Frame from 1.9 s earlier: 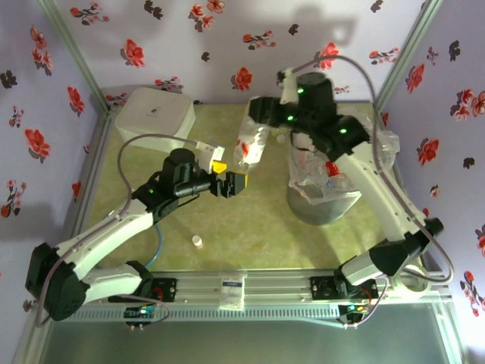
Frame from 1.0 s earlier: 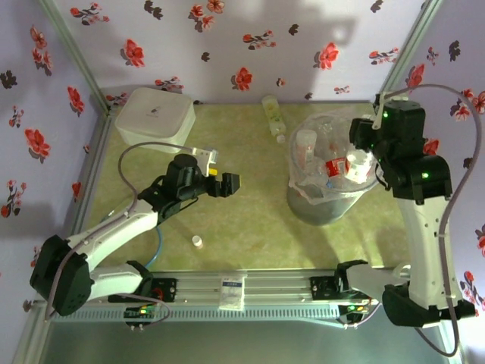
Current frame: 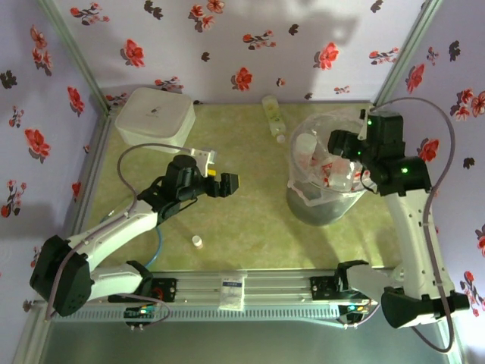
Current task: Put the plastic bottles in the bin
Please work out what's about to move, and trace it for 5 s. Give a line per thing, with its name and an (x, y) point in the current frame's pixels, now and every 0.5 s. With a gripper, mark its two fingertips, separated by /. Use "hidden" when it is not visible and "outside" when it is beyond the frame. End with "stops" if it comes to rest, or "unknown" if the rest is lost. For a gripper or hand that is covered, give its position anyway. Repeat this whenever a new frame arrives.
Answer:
robot's left gripper: (216, 172)/(237, 177) (217, 174)/(238, 178) (220, 172)/(242, 173) (241, 144)/(260, 133) (257, 132)/(276, 120) (257, 142)/(276, 132) (263, 139)/(281, 128) (268, 139)/(281, 125) (279, 143)/(288, 127) (283, 144)/(290, 128) (282, 144)/(286, 134)
robot's right gripper: (337, 138)/(363, 144) (344, 133)/(365, 137) (335, 155)/(355, 159) (339, 142)/(364, 148) (338, 151)/(363, 158) (336, 151)/(361, 157) (337, 153)/(362, 159) (338, 156)/(363, 161) (340, 156)/(366, 161) (342, 156)/(370, 162) (343, 156)/(371, 162)

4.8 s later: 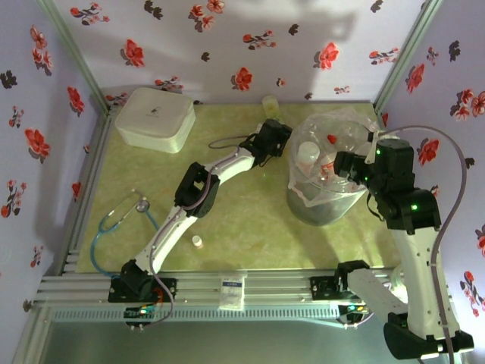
bottle with yellow-green label: (274, 118) (269, 118) (264, 118) (256, 118) (250, 120) (250, 123) (257, 129) (276, 122) (324, 130) (366, 144) (358, 151)
robot's left gripper: (283, 144)/(288, 132) (282, 144)/(285, 137) (272, 147)/(275, 142) (251, 147)/(256, 143) (236, 155)/(242, 156) (233, 160)/(239, 162) (239, 165)/(244, 167) (235, 159)/(253, 170) (238, 151)/(257, 160) (249, 150)/(267, 156) (249, 151)/(267, 156)
robot's right gripper: (343, 156)/(371, 162) (343, 156)/(371, 162) (344, 156)/(372, 162) (337, 141)/(362, 147) (277, 116)/(302, 117) (248, 108)/(272, 111) (258, 102)/(278, 107) (282, 93)/(297, 97) (365, 87)/(390, 90) (361, 110)/(388, 106) (346, 121)/(369, 117)

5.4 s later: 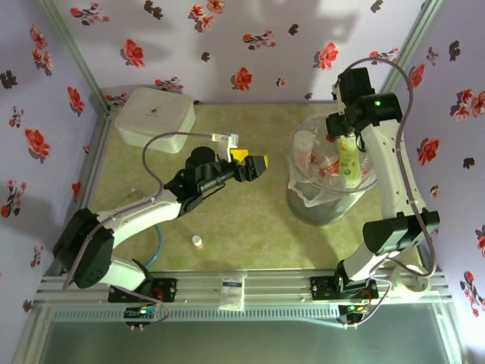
clear bottle with red and white label: (330, 171) (329, 171) (327, 171) (326, 171) (325, 171) (325, 171) (289, 167) (258, 165) stops
bottle with yellow-green label: (348, 155) (347, 157) (347, 158) (344, 158) (341, 158) (340, 158) (301, 152) (266, 146) (262, 145) stops
gray bin with plastic liner: (331, 167) (332, 168) (332, 168) (332, 168) (332, 168) (332, 168) (294, 163) (261, 158) (258, 158) stops
robot's left gripper: (249, 152)/(267, 157) (248, 153)/(267, 158) (249, 154)/(267, 158) (247, 156)/(266, 160) (240, 156)/(258, 159) (210, 152)/(230, 153) (175, 161)/(198, 158) (132, 175)/(157, 163) (112, 192)/(138, 178) (117, 185)/(142, 175) (126, 174)/(152, 168)
robot's right gripper: (335, 130)/(355, 126) (330, 135)/(358, 131) (341, 131)/(362, 129) (327, 139)/(343, 138) (355, 120)/(390, 127) (369, 146)/(395, 165) (335, 134)/(353, 150) (276, 129)/(297, 139) (356, 133)/(382, 150) (346, 175)/(370, 189) (330, 171)/(355, 178)

